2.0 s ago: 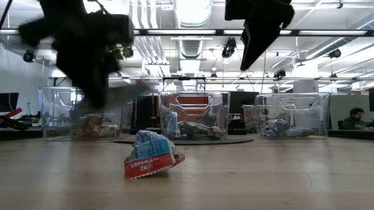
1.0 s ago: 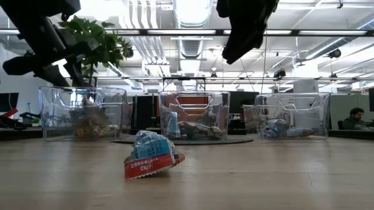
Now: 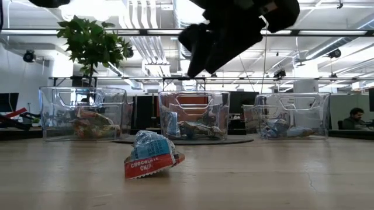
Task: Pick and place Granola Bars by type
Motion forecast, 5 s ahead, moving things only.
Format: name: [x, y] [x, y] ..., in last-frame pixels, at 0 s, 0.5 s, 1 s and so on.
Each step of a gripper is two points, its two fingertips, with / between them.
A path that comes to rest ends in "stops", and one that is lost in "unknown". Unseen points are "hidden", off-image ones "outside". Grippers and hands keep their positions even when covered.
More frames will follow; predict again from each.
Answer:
red and blue chocolate chip granola bar: [154, 155] [154, 155] [154, 155] [154, 151] [155, 130] [156, 109] [147, 74] [131, 30] [127, 19] stops
robot's left gripper: outside outside outside outside outside outside outside outside [106, 15]/[111, 4] [118, 22]/[124, 12] [120, 24]/[127, 13]
robot's right gripper: [208, 71]/[193, 76] [186, 107]/[156, 101] [159, 127]/[134, 120] [135, 76]/[160, 92] [139, 149]/[173, 151] [146, 142]/[157, 143] [132, 36]/[134, 38] [122, 12]/[124, 14] stops

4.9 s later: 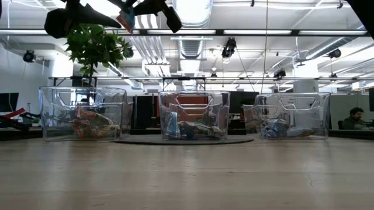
blue and orange granola bar: [95, 120] [95, 120] [95, 120] [95, 120] [95, 120] [95, 120] [98, 121] [101, 122] [104, 122] stops
red and blue chocolate chip granola bar: [126, 19] [124, 17] [123, 17] [122, 15] [122, 17] [91, 60] [87, 81] [84, 101] [81, 122] stops
robot's left gripper: [120, 23]/[127, 13] [120, 23]/[128, 11] [120, 23]/[128, 12] [123, 21]/[130, 9] [125, 18]/[128, 13] [96, 60]/[101, 57] [96, 78]/[102, 76] [98, 72]/[108, 68] [113, 18]/[117, 6] [135, 32]/[136, 21] [117, 56]/[118, 47]
robot's right gripper: [121, 14]/[123, 16] [121, 13]/[123, 15] [118, 13]/[120, 15] [113, 10]/[115, 12] [115, 13]/[121, 21] [147, 4]/[160, 19] [156, 13]/[170, 28] [163, 9]/[176, 23] outside/[223, 7] outside/[264, 2] [288, 22]/[283, 40]

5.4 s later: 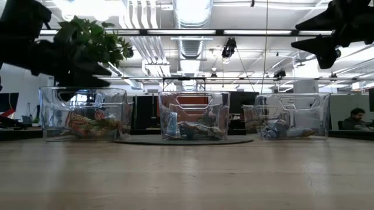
blue and orange granola bar: [104, 122] [97, 125] [89, 127] stops
red and blue chocolate chip granola bar: [81, 122] [75, 123] [69, 124] stops
clear plastic bin: [83, 114] [76, 114] [70, 114] stops
robot's left gripper: [108, 78]/[109, 70] [98, 52]/[98, 43] [98, 46]/[97, 36] [98, 46]/[97, 36] [98, 58]/[96, 55] [87, 49]/[78, 43] [88, 50]/[78, 43] stops
robot's right gripper: [294, 30]/[290, 45] [294, 35]/[291, 50] [294, 36]/[290, 52] [294, 36]/[290, 51] [294, 36]/[290, 51] [294, 36]/[290, 51] [294, 36]/[290, 51] [294, 36]/[290, 51] [294, 36]/[290, 51] [318, 3]/[301, 21] [311, 32]/[295, 43]

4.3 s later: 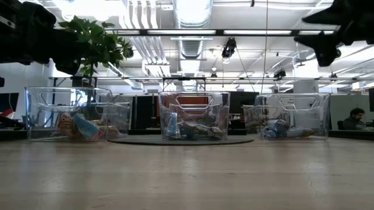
robot's right gripper: [299, 27]/[293, 43] [311, 28]/[295, 42] [322, 35]/[302, 44] [317, 38]/[299, 48] [310, 42]/[295, 53] stops

